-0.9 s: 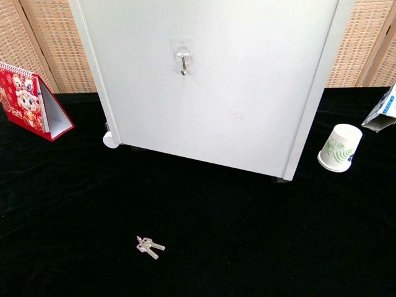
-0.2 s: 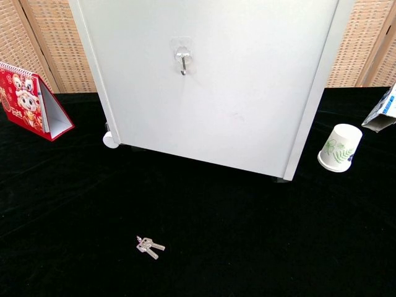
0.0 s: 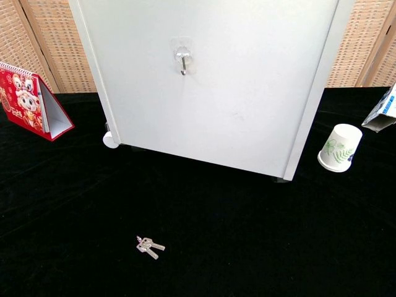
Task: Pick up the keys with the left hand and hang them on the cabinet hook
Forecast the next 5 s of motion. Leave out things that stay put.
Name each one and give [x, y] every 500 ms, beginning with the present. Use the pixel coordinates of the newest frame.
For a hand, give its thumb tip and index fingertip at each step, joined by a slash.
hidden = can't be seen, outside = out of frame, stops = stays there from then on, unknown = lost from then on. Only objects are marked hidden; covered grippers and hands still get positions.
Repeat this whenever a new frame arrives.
silver keys on a ring: [149, 246] [149, 246] [149, 246] [149, 246] [149, 246] [149, 246] [149, 246] [149, 246] [149, 239] [145, 215] [145, 142]
left robot hand: outside [79, 214]/[85, 203] [126, 232]/[136, 222] [122, 236]/[132, 226] [131, 241]/[140, 231] [134, 243]/[143, 234] [135, 243]/[141, 237] [138, 241]/[142, 237] [140, 233]/[143, 229] [142, 207]/[147, 204] [141, 130]/[147, 127]

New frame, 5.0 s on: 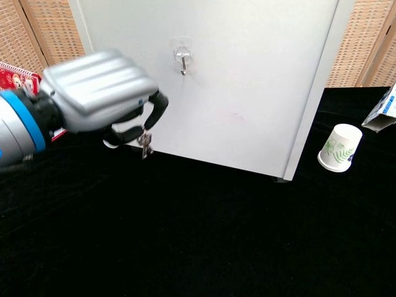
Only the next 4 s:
silver keys on a ring: [145, 142] [155, 78] [159, 87] [163, 92] [169, 87] [181, 84] [183, 83] [185, 89] [185, 88]
left robot hand: [141, 130]/[147, 127] [150, 62]/[155, 61] [155, 75]/[161, 73] [159, 80]/[164, 78] [164, 74]/[170, 73] [177, 71]/[183, 70] [182, 69]/[188, 69] [183, 71]/[193, 67] [173, 59]/[189, 50]

